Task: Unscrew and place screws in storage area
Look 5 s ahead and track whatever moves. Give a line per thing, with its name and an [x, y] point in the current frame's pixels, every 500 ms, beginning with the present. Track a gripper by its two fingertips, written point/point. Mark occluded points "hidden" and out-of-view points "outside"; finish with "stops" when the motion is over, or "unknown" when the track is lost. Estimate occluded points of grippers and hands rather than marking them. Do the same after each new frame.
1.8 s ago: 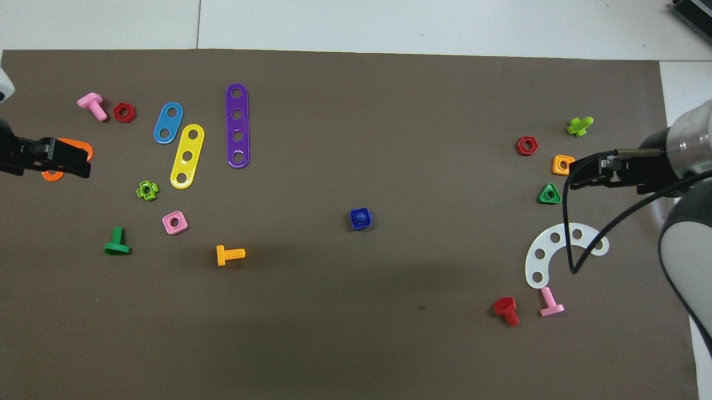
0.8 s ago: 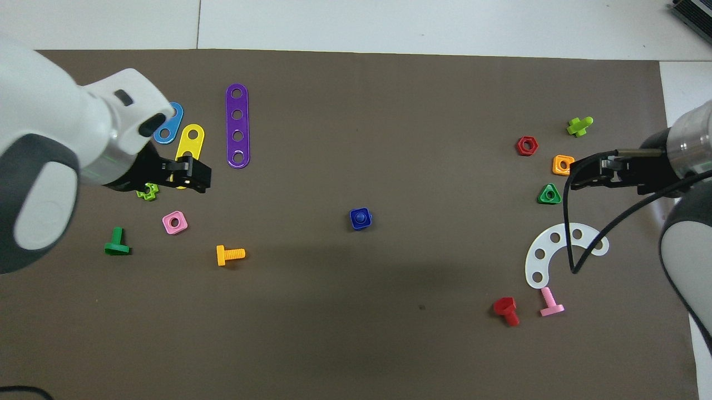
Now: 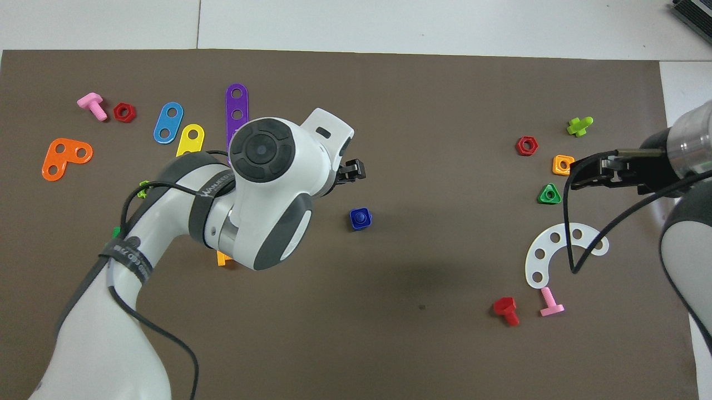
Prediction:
blue square nut: [360, 219] [360, 219] hidden hidden hidden [265, 166] [234, 187] [229, 198] stops
robot's left gripper: [363, 185]/[325, 192] [373, 203]/[341, 207] [369, 214]/[345, 216] [366, 214]/[347, 216] [363, 203]/[343, 205] [292, 162]/[271, 165] [241, 182]/[222, 181] [242, 196]/[215, 194] [232, 185]/[192, 182] [137, 180]/[94, 176] [66, 180]/[9, 175]
robot's right gripper: [637, 187]/[574, 183] [637, 187]/[575, 183] [638, 187]/[575, 183] [638, 187]/[575, 183] [638, 187]/[575, 183] [599, 182]/[541, 180] [475, 200]/[427, 198] [412, 207]/[371, 205] [383, 202]/[349, 202] [370, 206]/[351, 206] [370, 206]/[350, 207]

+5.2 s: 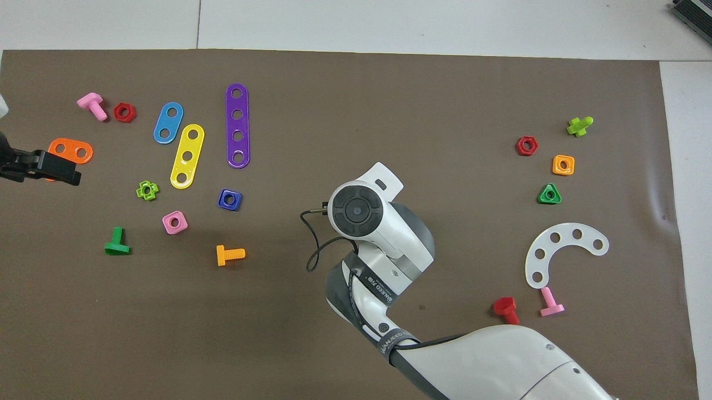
blue triangular-head screw: hidden hidden hidden hidden hidden hidden [477, 192] [505, 192] [513, 192] stops
robot's left gripper: [60, 182]/outside [50, 182]/outside [69, 184]/[8, 177] [64, 184]/[4, 177] [53, 178]/outside [58, 158]/outside [69, 173]/[9, 166] [71, 178]/[12, 171] [68, 165]/[7, 159] stops
robot's right gripper: [370, 207]/[351, 207] [371, 207]/[352, 207] [371, 209]/[352, 209] [368, 214]/[350, 214] [363, 212]/[355, 212] [425, 189]/[417, 187] [496, 190]/[488, 189] [520, 187]/[512, 186] [530, 184]/[504, 180] [574, 164]/[529, 156] [648, 160]/[588, 149]

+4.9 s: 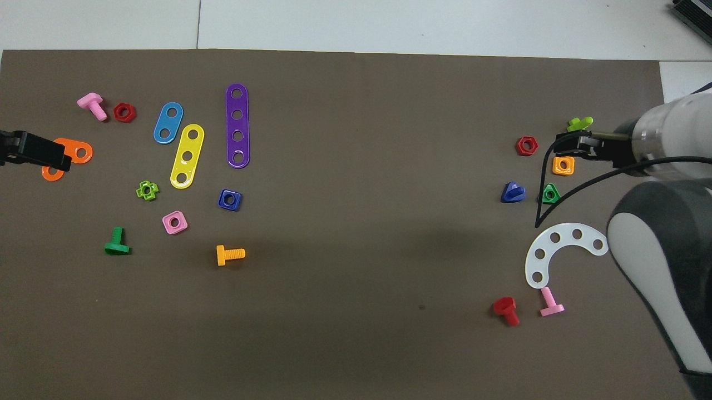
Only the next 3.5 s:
robot's right gripper: [636, 159]/[579, 149] [669, 162]/[605, 152] [663, 173]/[599, 163] [665, 176]/[601, 166] [662, 175]/[599, 165] [658, 178]/[595, 169] [656, 186]/[592, 178] [657, 191]/[594, 186]

